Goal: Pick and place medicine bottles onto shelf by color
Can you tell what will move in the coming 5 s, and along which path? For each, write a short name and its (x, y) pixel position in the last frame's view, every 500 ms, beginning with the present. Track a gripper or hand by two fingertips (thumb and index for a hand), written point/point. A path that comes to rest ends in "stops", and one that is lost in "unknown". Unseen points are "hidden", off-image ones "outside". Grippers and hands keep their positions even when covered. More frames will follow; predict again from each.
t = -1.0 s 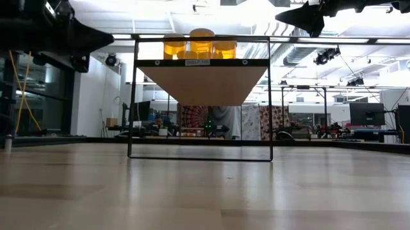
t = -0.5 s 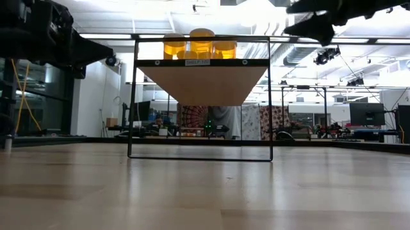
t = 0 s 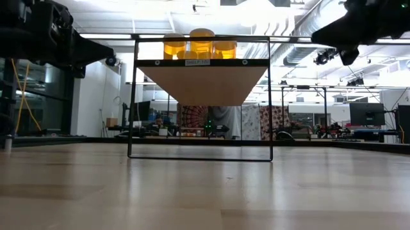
hand on the left: outside outside outside outside outside (113, 88)/(110, 124) (135, 111)/(138, 129) (119, 119)/(110, 137) outside outside outside
hand on the right: outside outside outside outside outside (354, 109)/(332, 144) (300, 99)/(276, 133) (289, 103)/(264, 127) outside outside outside
robot's right gripper: (311, 38)/(310, 40) (316, 40)/(316, 40) (312, 54)/(312, 54) (313, 66)/(313, 66) (312, 70)/(312, 70) stops

